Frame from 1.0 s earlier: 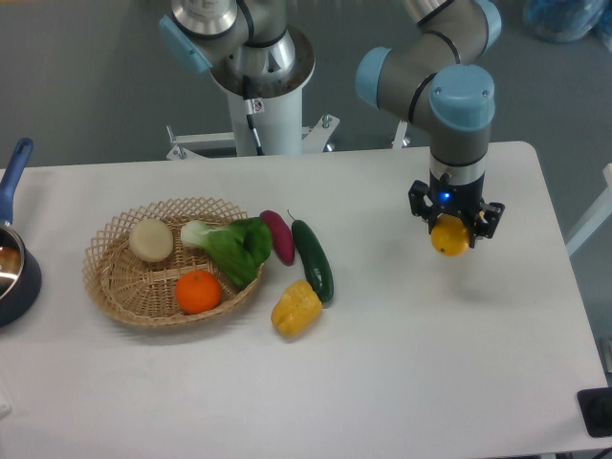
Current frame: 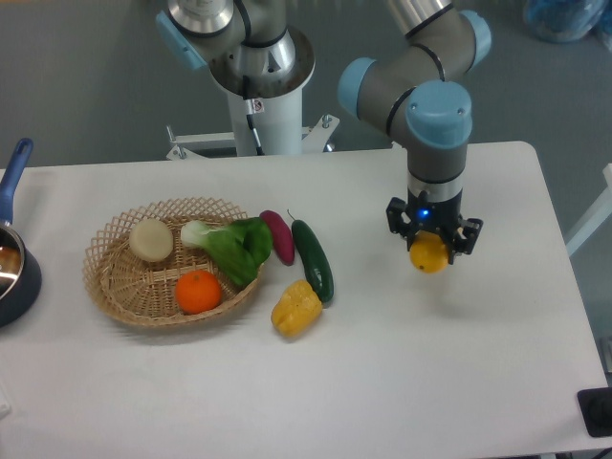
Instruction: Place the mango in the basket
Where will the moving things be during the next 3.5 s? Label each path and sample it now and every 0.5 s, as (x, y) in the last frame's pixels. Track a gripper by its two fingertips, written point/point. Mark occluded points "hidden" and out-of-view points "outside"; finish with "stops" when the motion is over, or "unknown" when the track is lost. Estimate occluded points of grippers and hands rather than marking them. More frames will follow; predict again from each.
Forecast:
yellow mango: (430, 251) (377, 275) (248, 291) (148, 280) (145, 285) (147, 286) stops
gripper: (444, 258)/(423, 252) (393, 282)/(372, 277) (265, 305)/(244, 298) (146, 298)/(128, 287) (142, 295)/(103, 271) (148, 294)/(109, 272) (303, 282)/(252, 277) (442, 266)/(386, 256)

